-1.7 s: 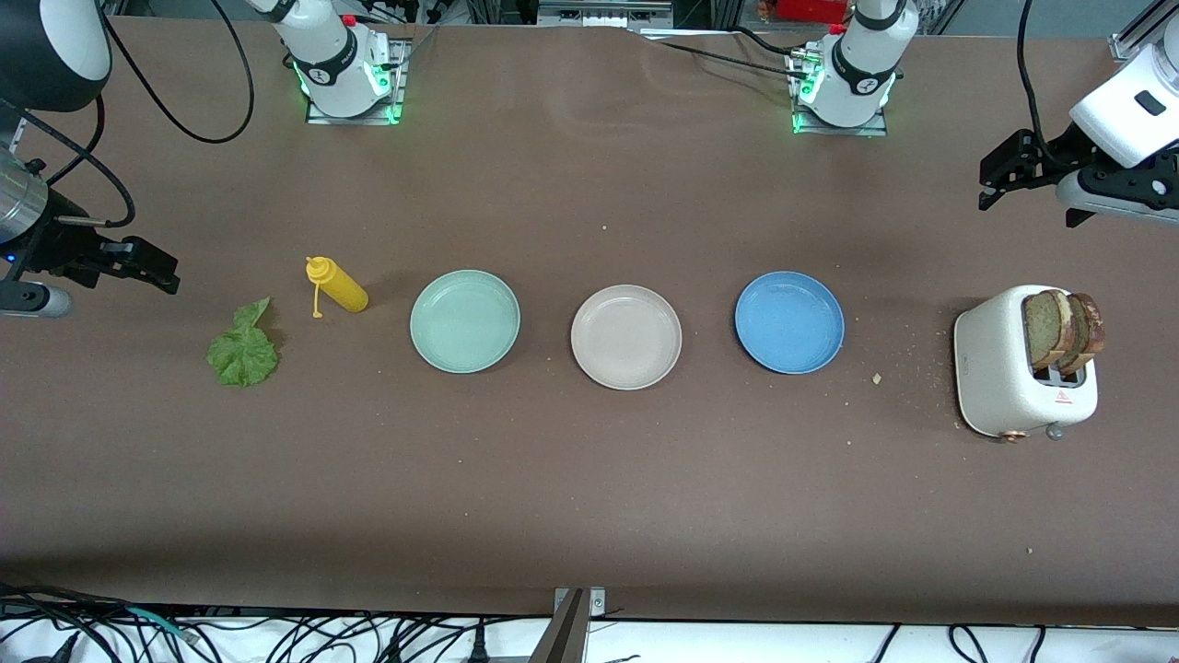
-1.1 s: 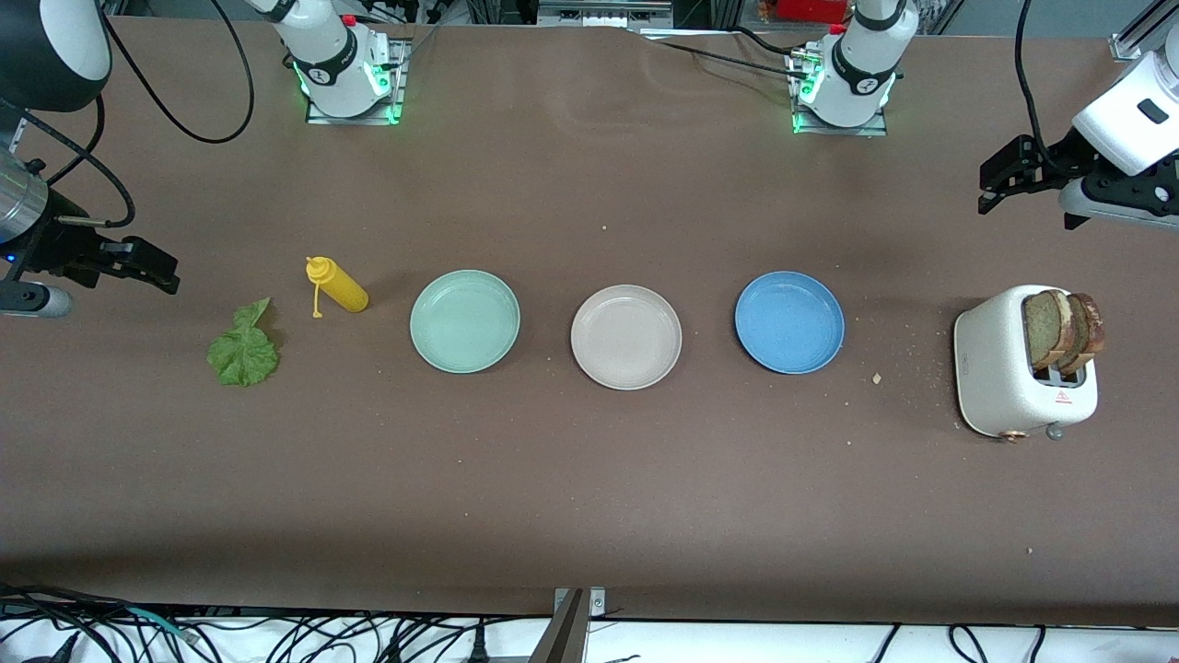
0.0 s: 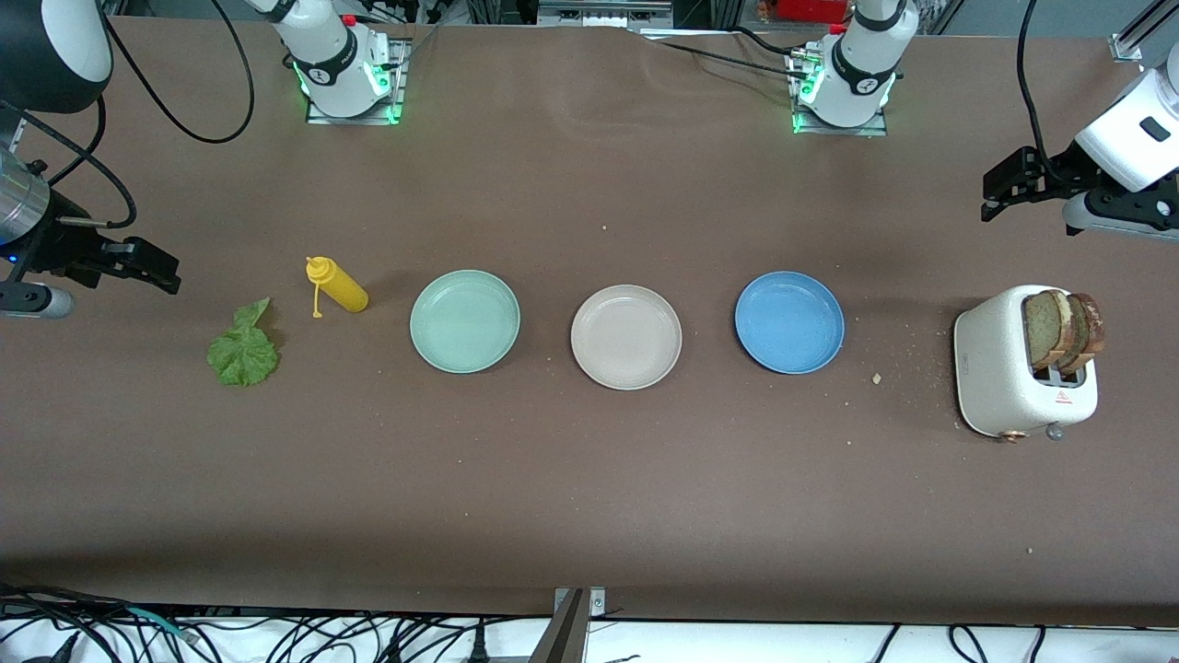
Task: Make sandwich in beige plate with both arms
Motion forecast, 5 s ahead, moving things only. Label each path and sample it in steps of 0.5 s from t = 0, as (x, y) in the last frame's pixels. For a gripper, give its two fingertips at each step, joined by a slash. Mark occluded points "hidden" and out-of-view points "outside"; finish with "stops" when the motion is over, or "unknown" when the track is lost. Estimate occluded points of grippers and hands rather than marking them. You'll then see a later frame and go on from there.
robot's left gripper: (987, 214)/(1065, 227) (992, 215)/(1069, 227) (991, 212)/(1068, 225) (990, 207)/(1067, 219) (989, 208)/(1066, 220) (987, 210)/(1063, 222) (987, 211)/(1063, 223) (987, 211)/(1063, 223) (983, 215)/(1058, 227) (946, 242)/(1014, 255) (940, 256)/(1006, 267)

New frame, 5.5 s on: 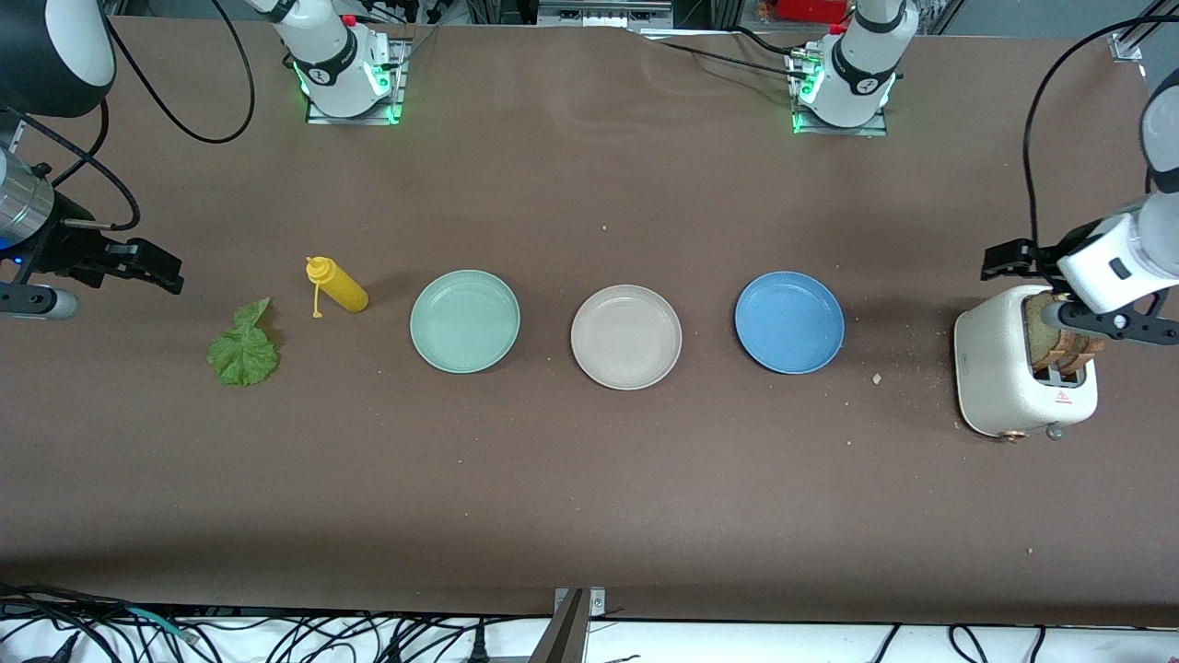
bread slice: (1044, 330) (1044, 330) (1044, 330) (1044, 330) (1044, 330) (1044, 330) (1047, 330) (1055, 326) (1068, 318) (1012, 303) (838, 293)
robot's left gripper: (986, 273)/(1052, 286) (1025, 305)/(1090, 315) (1035, 325)/(1098, 332) (1030, 330)/(1090, 336) (1020, 331)/(1078, 337) (1030, 330)/(1058, 335) (1048, 331)/(1056, 332) (1069, 324)/(1075, 325) (1095, 311)/(1102, 313) (1047, 298)/(1052, 300) (828, 296)/(832, 299)

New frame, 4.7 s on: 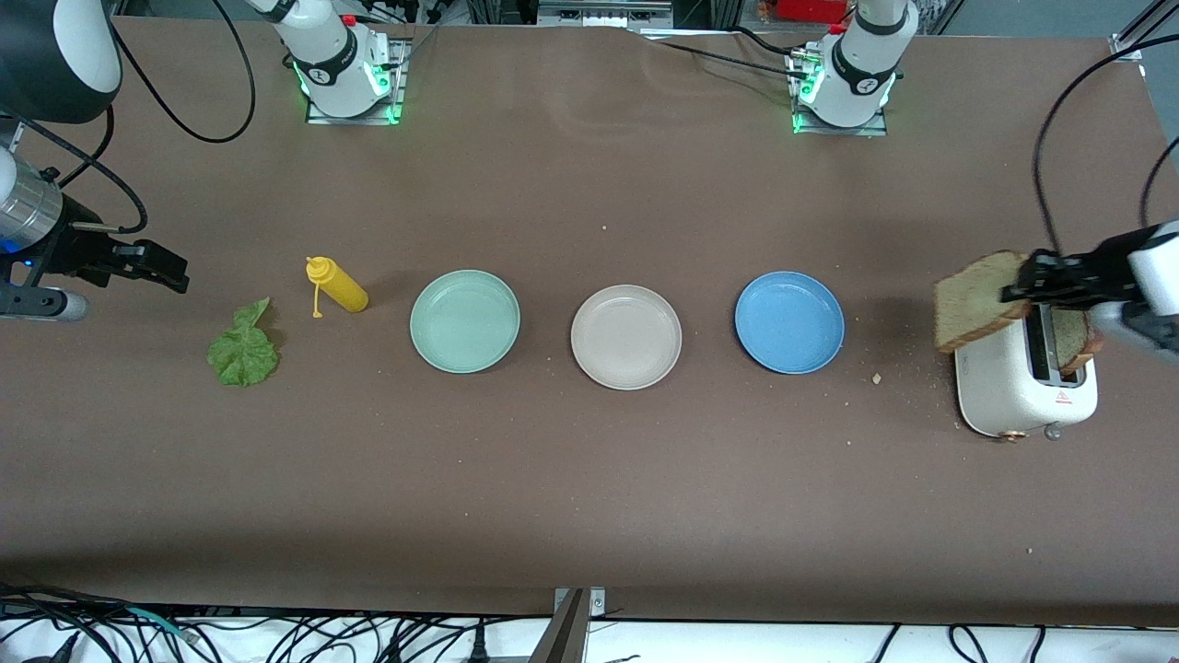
bread slice: (982, 300) (772, 290) (690, 311) (625, 332) (622, 337) (637, 342) stops
yellow mustard bottle: (337, 284) (337, 284) (337, 284) (337, 284) (337, 284) (337, 284) (337, 284) (337, 285) (330, 298) (333, 325) (346, 357)
robot's left gripper: (996, 296)/(1001, 298) (777, 293)/(780, 295) (682, 303)/(685, 305) (638, 338)/(641, 339) (628, 333)/(644, 337) (647, 346)/(677, 351) (728, 370)/(761, 377) (832, 386)/(877, 392) (922, 375)/(976, 380) (961, 367)/(1019, 372) (986, 357)/(1050, 362)
robot's right gripper: (110, 280)/(181, 286) (141, 284)/(209, 284) (187, 296)/(242, 271) (186, 288)/(213, 243) (247, 286)/(262, 238) (282, 302)/(295, 255) (305, 303)/(318, 257) (331, 311)/(346, 266) (346, 307)/(353, 289) (330, 337)/(333, 331) (331, 373)/(334, 370)

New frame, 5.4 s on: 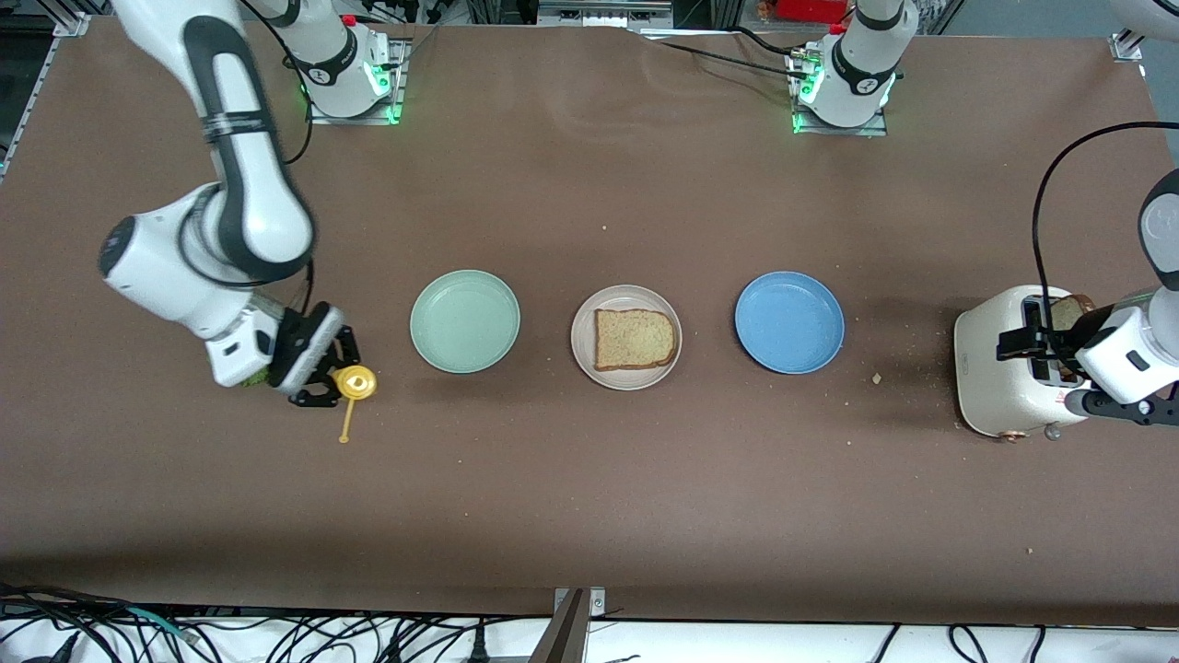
yellow mustard bottle: (356, 383) (439, 362) (478, 350) (503, 335) (540, 311) (538, 312) (526, 312) (510, 311) (443, 334) (361, 363) (297, 371)
robot's left gripper: (1001, 352)/(1067, 361) (1026, 343)/(1094, 353) (1033, 331)/(1100, 340) stops
robot's right gripper: (365, 392)/(367, 388) (431, 374)/(433, 370) (471, 356)/(473, 353) (493, 342)/(494, 339) (529, 319)/(530, 317) (526, 320)/(527, 318) (525, 323)/(527, 321) (509, 318)/(511, 316) (418, 330)/(422, 327) (352, 352)/(356, 348) (308, 366)/(311, 363)

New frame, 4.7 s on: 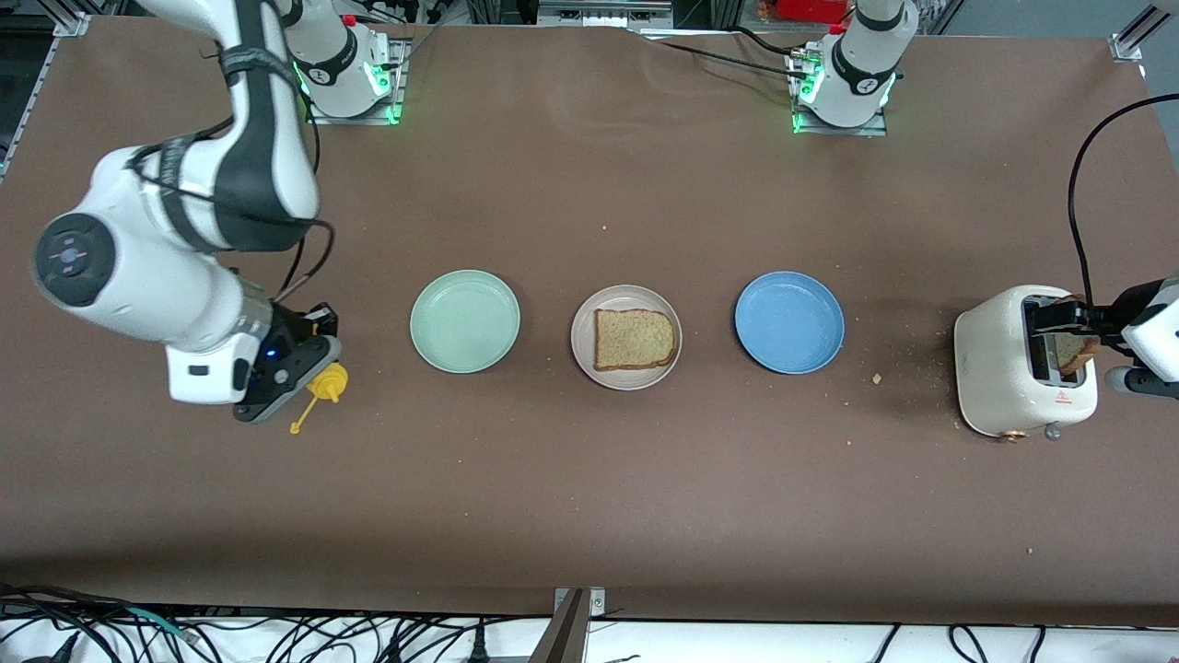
yellow mustard bottle: (321, 376) (284, 367) (317, 348) (322, 321) (330, 303) stops
robot's right gripper: (326, 361)/(330, 358) (294, 370)/(297, 366) (334, 353)/(336, 350) (328, 324)/(330, 320) (348, 308)/(349, 304) (353, 306)/(356, 295) (330, 325)/(348, 282) (281, 318)/(305, 278) (210, 325)/(248, 293) (187, 318)/(233, 308) (193, 334)/(239, 326)

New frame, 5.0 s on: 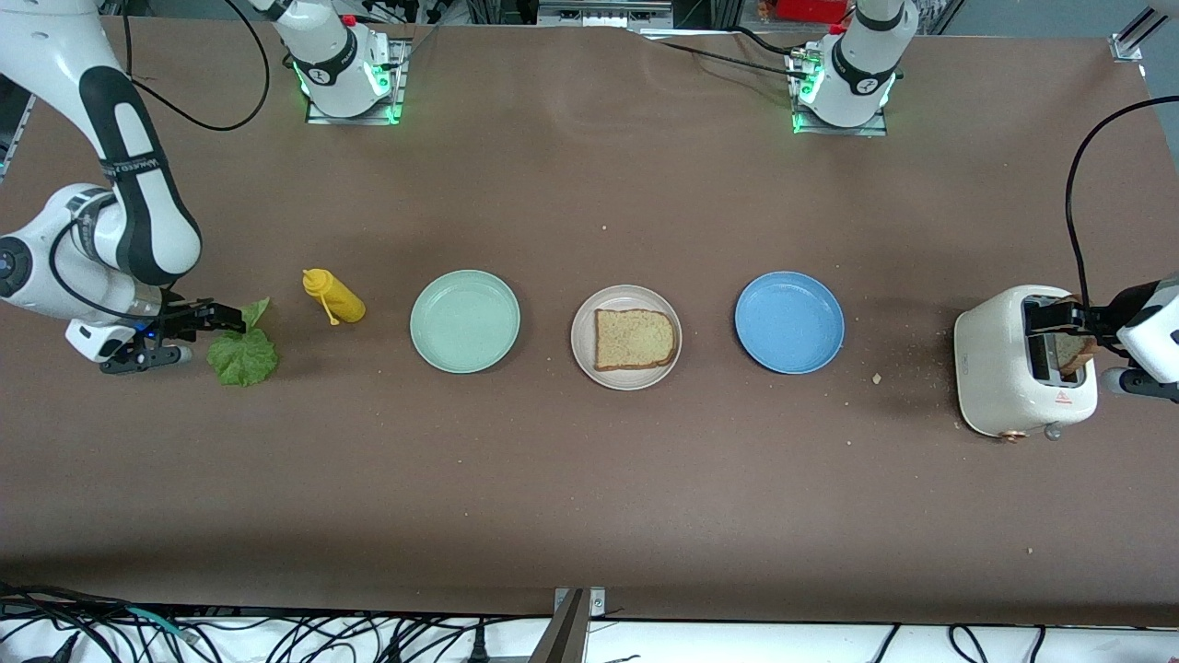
green lettuce leaf: (243, 348) (241, 348) (231, 341) (217, 339) (191, 321) (249, 327) (398, 348) (526, 355) (592, 341) (620, 336) (622, 337)
robot's right gripper: (195, 335)/(240, 327) (212, 334)/(253, 327) (228, 333)/(238, 332) (218, 330)/(222, 330) (192, 311)/(197, 310) (253, 313)/(258, 314) (406, 331)/(410, 334) (563, 354)/(565, 358) (628, 322)/(630, 326) stops

